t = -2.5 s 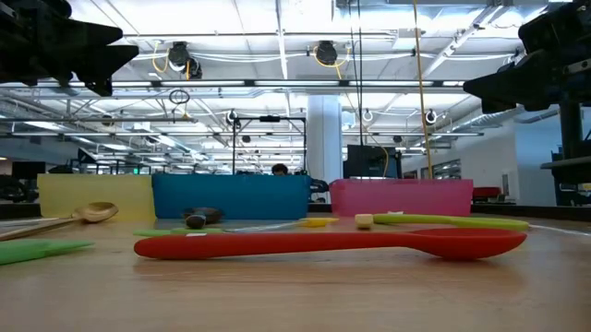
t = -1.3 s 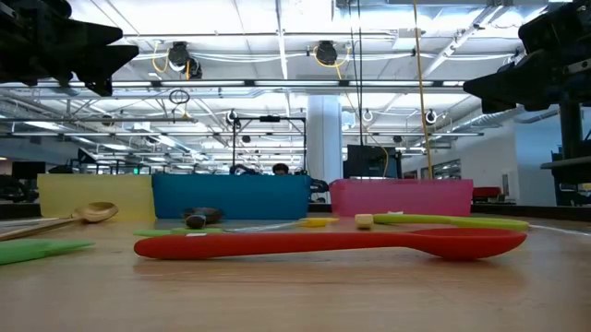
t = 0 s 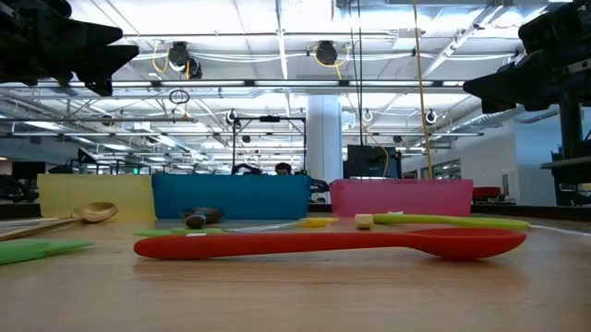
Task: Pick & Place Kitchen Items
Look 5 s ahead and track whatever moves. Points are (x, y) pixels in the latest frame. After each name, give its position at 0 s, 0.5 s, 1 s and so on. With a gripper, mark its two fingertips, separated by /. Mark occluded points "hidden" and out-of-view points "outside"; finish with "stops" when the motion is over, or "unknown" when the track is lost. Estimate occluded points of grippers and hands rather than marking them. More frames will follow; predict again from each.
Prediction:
robot's left gripper: (138, 50)/(121, 35) (138, 47)/(122, 35) (138, 44)/(122, 34) (137, 42)/(121, 30) (138, 45)/(121, 30) (144, 55)/(133, 40) (146, 56)/(138, 42) (146, 56)/(138, 42) (146, 56)/(138, 42) (147, 60)/(141, 47) (147, 61)/(141, 48)
robot's right gripper: (468, 91)/(467, 91) (468, 91)/(467, 91) (468, 91)/(467, 91) (468, 89)/(467, 89) (462, 43)/(462, 43) (460, 20)/(459, 21) (424, 40)/(419, 51) (401, 118)/(402, 126) (415, 180)/(416, 187) (409, 211)/(410, 217) (408, 219)/(409, 221)

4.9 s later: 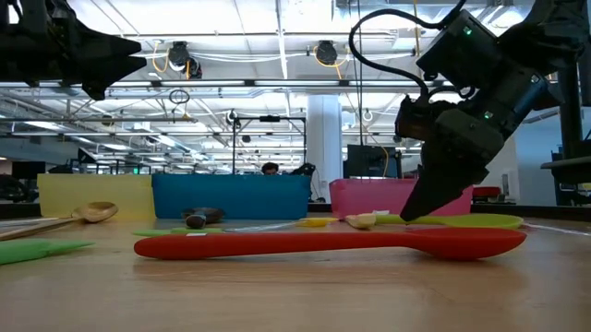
lime green spoon: (447, 219) (448, 216) (450, 219) (444, 204) (438, 190) (415, 176) (392, 161) hidden hidden hidden hidden
robot's right gripper: (408, 219)/(409, 221) (409, 207)/(409, 208) (418, 218)/(421, 218) (435, 232)/(436, 231) (403, 182)/(404, 182) (368, 108)/(369, 107) (384, 160)/(385, 159) (396, 196)/(396, 195) (394, 201)/(395, 199) (382, 171)/(384, 168) (360, 122)/(362, 122)

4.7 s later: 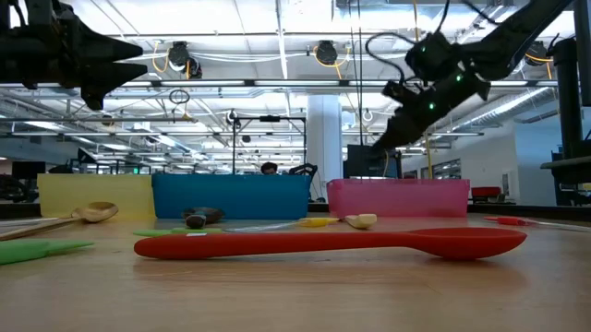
light wooden spoon: (54, 223) (54, 223) (54, 223) (54, 223) (54, 223) (54, 223) (59, 222) (64, 222) (88, 209) (147, 176) (216, 141)
robot's left gripper: (148, 68)/(142, 52) (153, 66)/(152, 49) (193, 39)/(196, 23) (222, 70)/(233, 56) (145, 141)/(166, 134) (82, 178)/(108, 179) (35, 213)/(64, 219) (53, 224)/(70, 227) (88, 225)/(91, 225) (187, 165)/(187, 165) (232, 138)/(232, 138)
robot's right gripper: (373, 148)/(376, 146) (351, 109)/(353, 110) (348, 95)/(347, 97) (358, 106)/(355, 107) (358, 92)/(356, 90) (359, 95)/(356, 91) (359, 95)/(356, 93) (359, 95)/(356, 93) (359, 95)/(356, 93) (359, 95)/(356, 93) (345, 64)/(345, 71)

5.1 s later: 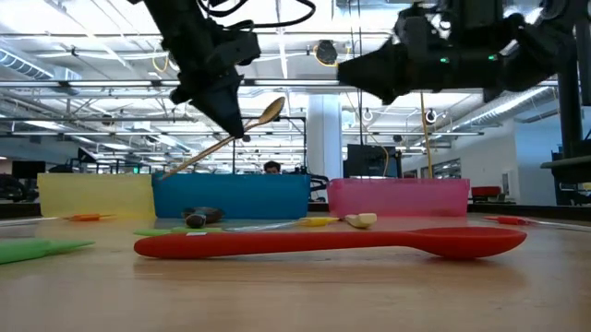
light wooden spoon: (226, 139) (244, 129) (241, 125) (246, 127) (250, 129) (278, 127) (363, 123) (382, 154) hidden hidden hidden
robot's left gripper: (241, 135)/(242, 135) (253, 125)/(254, 125) (254, 118)/(254, 118) (257, 116)/(258, 116) (258, 118)/(260, 119) (258, 115)/(266, 117) (260, 114)/(269, 116) (264, 111)/(273, 112) stops
robot's right gripper: (336, 68)/(336, 76) (292, 81)/(297, 90) (287, 95)/(294, 101) (292, 100)/(292, 100) (291, 101)/(292, 102) (315, 101)/(315, 101) (396, 93)/(397, 93) (412, 130)/(413, 130) (404, 152)/(404, 152) (406, 173)/(411, 174) (404, 173)/(414, 174)

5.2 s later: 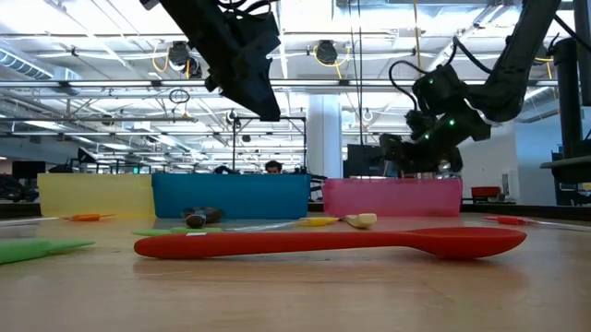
dark wooden spoon: (200, 217) (200, 217) (202, 217) (203, 217) (201, 205) (199, 193) (224, 163) (260, 129) (269, 123) (279, 122) (301, 125)
robot's left gripper: (269, 116)/(277, 115) (229, 152)/(241, 148) (185, 186)/(204, 179) (196, 215)/(217, 207) (195, 229)/(205, 226) (204, 213)/(208, 212) (241, 162)/(244, 161) (272, 127)/(274, 126) (278, 121)/(281, 120) stops
robot's right gripper: (396, 168)/(406, 170) (356, 132)/(363, 135) (350, 128)/(356, 130) (349, 116)/(355, 118) (349, 123)/(355, 125) (341, 118)/(345, 121) (333, 105)/(335, 112) (327, 96)/(329, 105) (329, 104)/(331, 108) (334, 113)/(334, 113) (358, 102)/(359, 102)

